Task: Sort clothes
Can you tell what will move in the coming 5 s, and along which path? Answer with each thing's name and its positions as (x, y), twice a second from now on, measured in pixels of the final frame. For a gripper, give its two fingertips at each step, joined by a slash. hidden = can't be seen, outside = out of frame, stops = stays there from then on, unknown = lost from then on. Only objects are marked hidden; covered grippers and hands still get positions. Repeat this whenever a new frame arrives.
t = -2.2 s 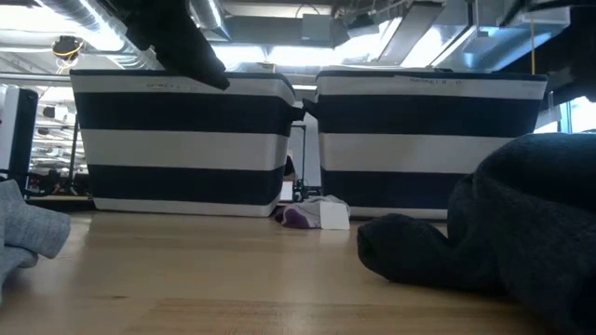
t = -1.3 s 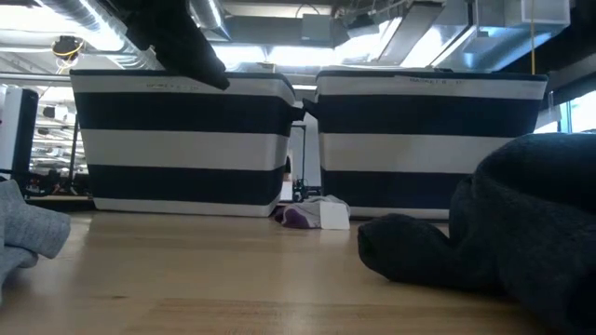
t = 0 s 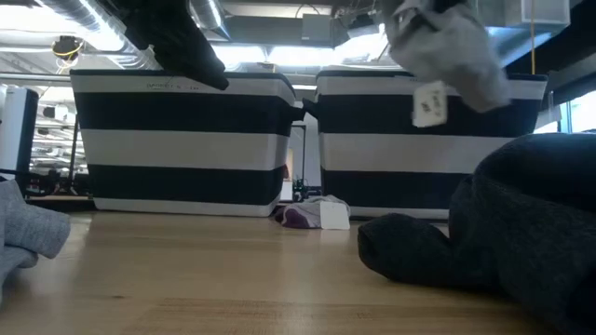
light grey sock with tag: (449, 54) (398, 37) (399, 67) hidden hidden hidden hidden hidden hidden hidden hidden
light grey shirt: (21, 233) (21, 233) (21, 233) (21, 233) (21, 233) (21, 233) (21, 233) (21, 233) (21, 233) (22, 233) (48, 242)
left gripper: (223, 89)/(229, 84) (223, 89)/(229, 84) (223, 89)/(229, 84) (223, 89)/(229, 84) (217, 94)/(222, 89) (182, 87)/(188, 82) (115, 74)/(120, 69) (37, 63)/(42, 59) outside outside outside
right gripper: (430, 9)/(441, 12) (400, 6)/(411, 8) (391, 45)/(401, 47) (385, 91)/(397, 93) (372, 104)/(395, 108) (355, 56)/(379, 58) outside outside (61, 31)/(53, 50) (12, 84)/(22, 118) (0, 139)/(34, 150)

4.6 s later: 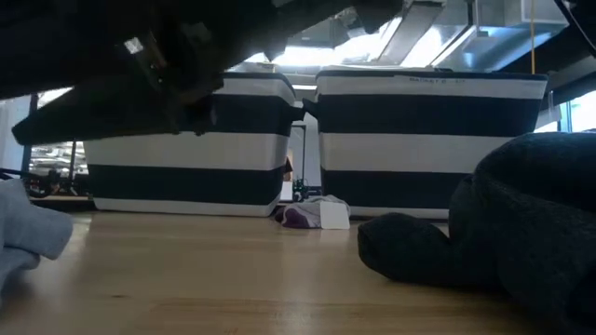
light grey shirt: (22, 234) (54, 244) (69, 248) (80, 244) (92, 224) (88, 225) (101, 222) (155, 206) (221, 168) (288, 121) (355, 56)
left gripper: outside outside outside outside outside outside (85, 131)/(90, 126) (119, 125)/(124, 119) (123, 123)/(127, 118) (127, 124)/(131, 119) (129, 125)/(133, 119)
right gripper: (0, 98)/(14, 135) (0, 150)/(40, 154) (0, 161)/(61, 174) (2, 126)/(59, 186) (14, 127)/(50, 166) (26, 136)/(47, 159) (82, 145)/(93, 156) (191, 119)/(202, 127) (240, 82)/(251, 89) outside outside

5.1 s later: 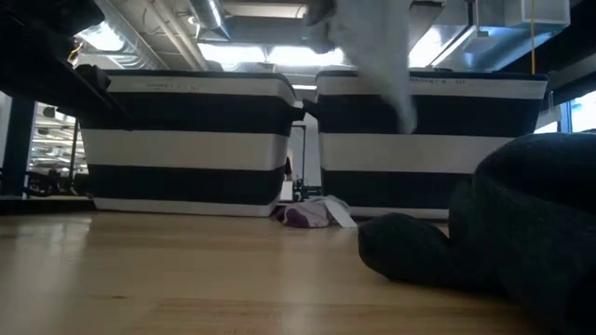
light grey shirt: (369, 37) (409, 45) (414, 60) (419, 75) (424, 90) stops
right gripper: outside outside outside outside (395, 93)/(410, 97) (402, 70)/(413, 76) (411, 42)/(417, 50) (434, 53)/(439, 60) (450, 73)/(457, 77) (412, 41)/(419, 44) (415, 49)/(423, 51)

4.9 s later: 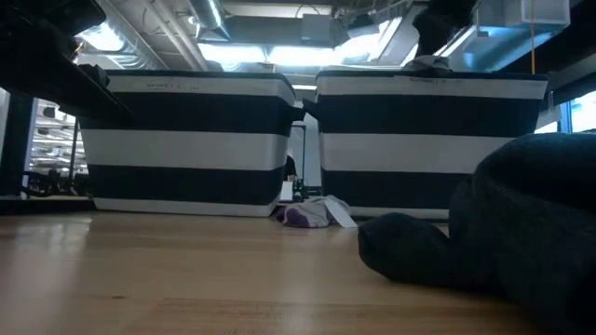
purple and grey sock: (312, 213) (312, 213) (312, 213) (312, 213) (312, 213) (312, 213) (312, 213) (312, 213) (311, 213) (310, 208) (313, 198)
right gripper: (415, 59)/(425, 59) (417, 29)/(424, 37) (428, 68)/(436, 72) (403, 68)/(414, 71) (399, 54)/(415, 57) (367, 50)/(377, 59) (337, 103)/(346, 113) (311, 171)/(319, 178) (299, 207)/(315, 213) (305, 207)/(319, 212) (308, 191)/(319, 195)

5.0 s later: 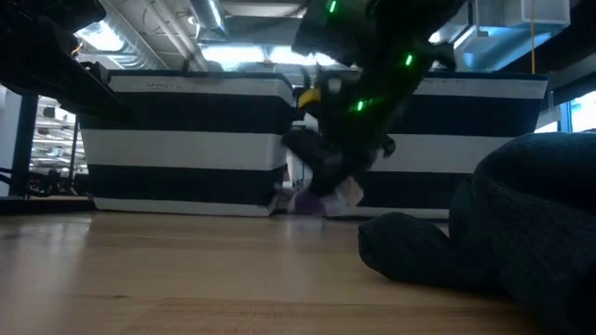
purple and grey sock: (313, 198) (329, 85) (367, 28) (382, 69) hidden hidden hidden hidden hidden hidden hidden
right gripper: (308, 191)/(319, 195) (335, 70)/(346, 74) (374, 20)/(384, 25) (383, 69)/(393, 72) (381, 84)/(395, 87) (375, 65)/(392, 71) (375, 27)/(389, 28) (421, 40)/(440, 43) (478, 67)/(504, 73) (551, 117)/(570, 123) (585, 154)/(594, 158)

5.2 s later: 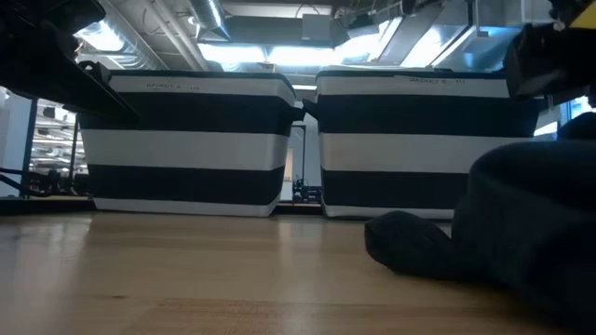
dark charcoal garment: (515, 231) (508, 223) (478, 176) (442, 121) (409, 77) (377, 33) (397, 65) (410, 107) hidden hidden hidden
right gripper: (587, 163)/(594, 167) (579, 141)/(589, 145) (506, 70)/(519, 73) outside outside outside (399, 17)/(410, 19) (405, 84)/(418, 86) (395, 100)/(415, 102) (378, 40)/(397, 45) (380, 0)/(399, 13)

